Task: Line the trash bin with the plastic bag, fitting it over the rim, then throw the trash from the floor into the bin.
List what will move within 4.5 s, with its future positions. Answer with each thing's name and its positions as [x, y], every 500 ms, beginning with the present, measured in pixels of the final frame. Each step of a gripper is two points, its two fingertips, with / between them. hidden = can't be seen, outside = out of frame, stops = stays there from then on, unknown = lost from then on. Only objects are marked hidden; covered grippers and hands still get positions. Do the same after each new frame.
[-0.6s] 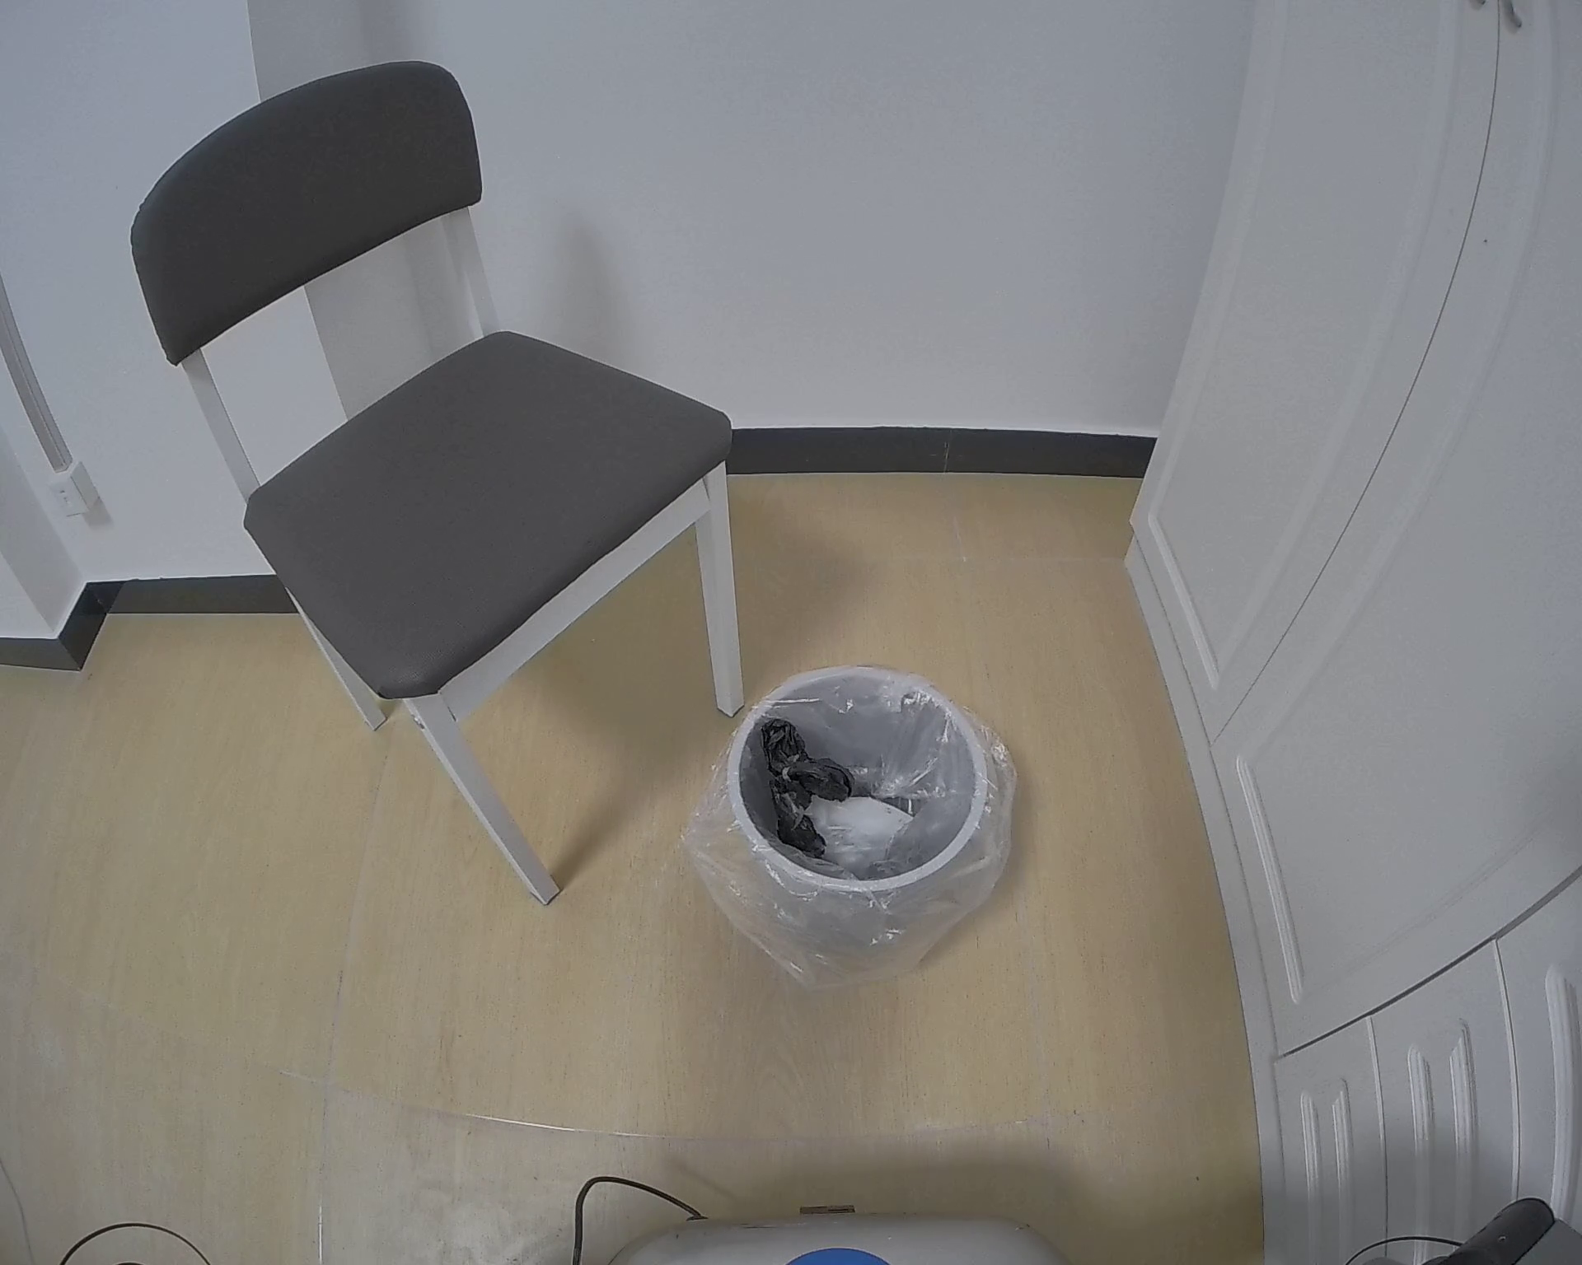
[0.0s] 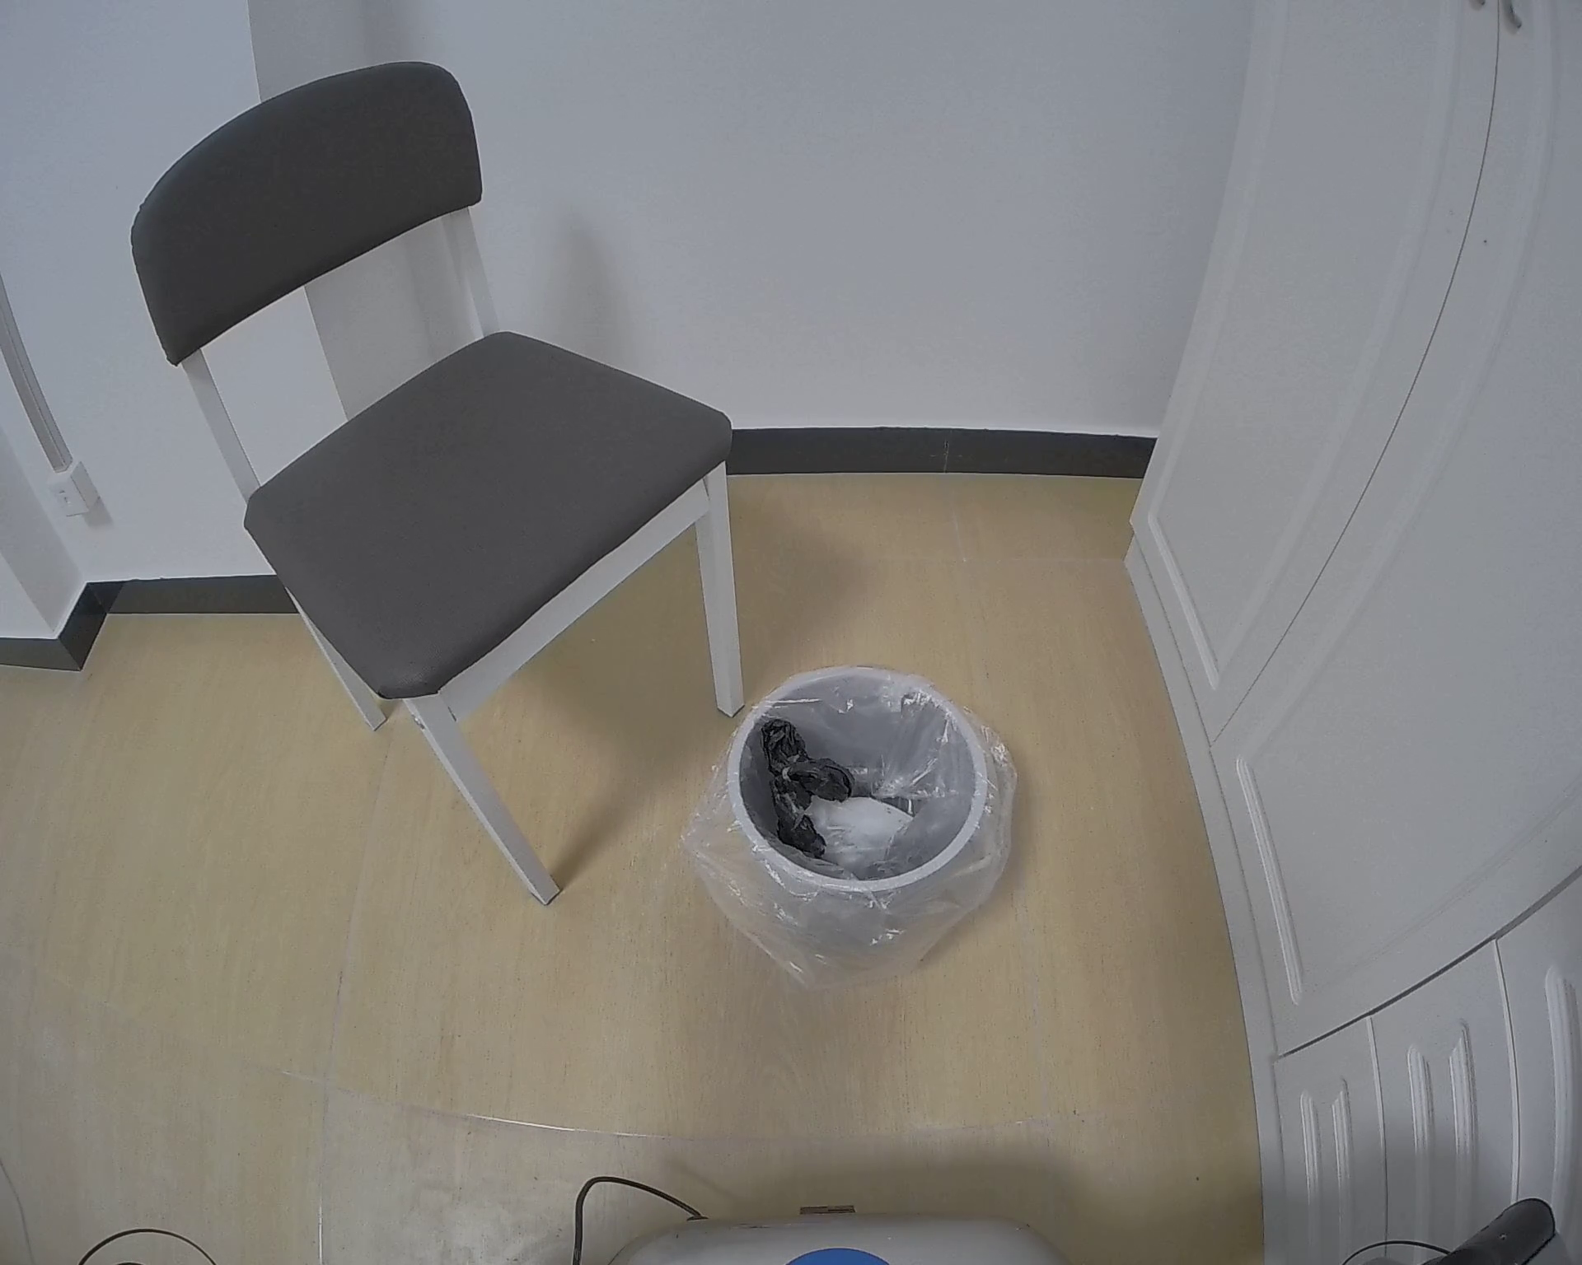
robot's left gripper: outside outside outside outside outside/[40, 1010] [20, 1056]/[100, 1057] [55, 1062]/[155, 1096] [61, 1061]/[166, 1104] [69, 1061]/[179, 1115] [68, 1061]/[179, 1114]
robot's right gripper: outside outside outside outside outside outside outside outside [1506, 1042]/outside [1466, 1085]/[1552, 1025]

